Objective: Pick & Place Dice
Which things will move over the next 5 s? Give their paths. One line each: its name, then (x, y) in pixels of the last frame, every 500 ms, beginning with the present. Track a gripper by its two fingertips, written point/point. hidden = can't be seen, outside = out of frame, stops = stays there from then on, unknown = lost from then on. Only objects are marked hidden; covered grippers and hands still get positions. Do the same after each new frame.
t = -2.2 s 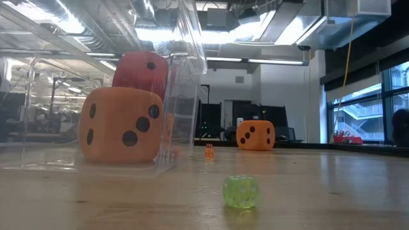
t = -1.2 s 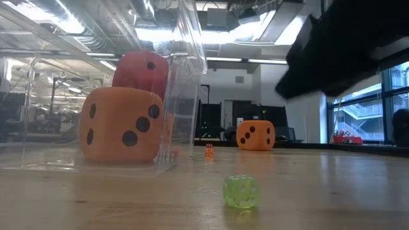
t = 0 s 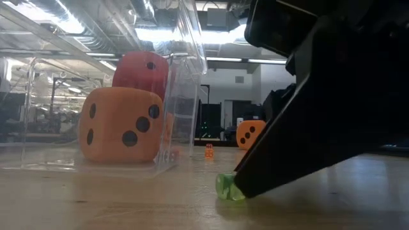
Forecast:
small green translucent die: (231, 187) (231, 185) (231, 185) (233, 184) (236, 184) (242, 185) (311, 148) hidden hidden hidden hidden
robot's right gripper: (250, 204)/(240, 198) (228, 194)/(225, 191) (229, 202)/(226, 197) (239, 209)/(236, 205) outside/(262, 224) outside (324, 164)/(318, 166) outside outside outside outside

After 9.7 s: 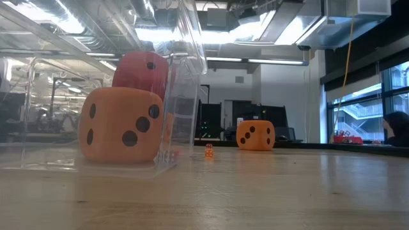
robot's left gripper: outside outside outside outside outside outside outside outside (116, 39)/(116, 36) (115, 39)/(115, 35) (117, 51)/(122, 38)
robot's right gripper: outside outside outside outside outside outside outside outside outside (218, 10)/(224, 30) (233, 43)/(236, 53)

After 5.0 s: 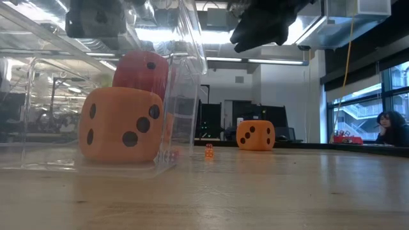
small green translucent die: (102, 80) (75, 153) stops
small orange translucent die: (209, 153) (209, 153) (209, 153) (209, 153) (209, 153) (209, 153) (212, 151) (221, 145) (230, 140) (235, 93) (229, 60)
robot's left gripper: (117, 51)/(122, 38) (127, 48)/(138, 25) outside outside outside outside outside outside outside outside outside
robot's right gripper: (232, 44)/(236, 53) (231, 53)/(235, 60) (230, 91)/(231, 100) (213, 132)/(215, 135) (210, 152)/(211, 153) (208, 156)/(210, 156) (208, 159)/(208, 159) (211, 162)/(212, 162) (227, 144)/(228, 145) (234, 93)/(234, 95) (226, 56)/(226, 59)

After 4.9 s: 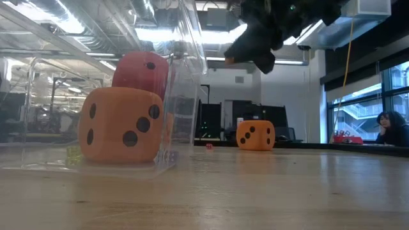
robot's right gripper: (226, 60)/(227, 63) outside/(212, 0) outside outside (183, 33)/(183, 38) (183, 52)/(184, 56) (183, 60)/(184, 63) (183, 60)/(184, 63) (182, 58)/(184, 66) (180, 53)/(183, 66) (210, 15)/(212, 27)

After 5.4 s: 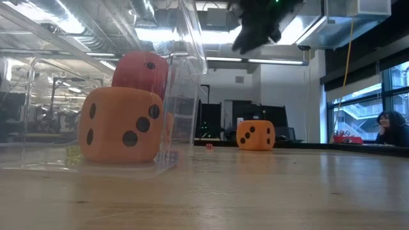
large orange foam die: (256, 135) (256, 135) (256, 135) (255, 135) (255, 134) (256, 132) (258, 129) (261, 126) (262, 100) (270, 35) (284, 0)
robot's right gripper: (232, 49)/(239, 53) (234, 95)/(242, 93) (236, 108)/(244, 106) (241, 119)/(252, 115) (244, 138)/(255, 130) (247, 137)/(256, 132) (247, 135)/(256, 130) (254, 126)/(261, 124) (256, 94)/(262, 97) (269, 32)/(272, 40) outside

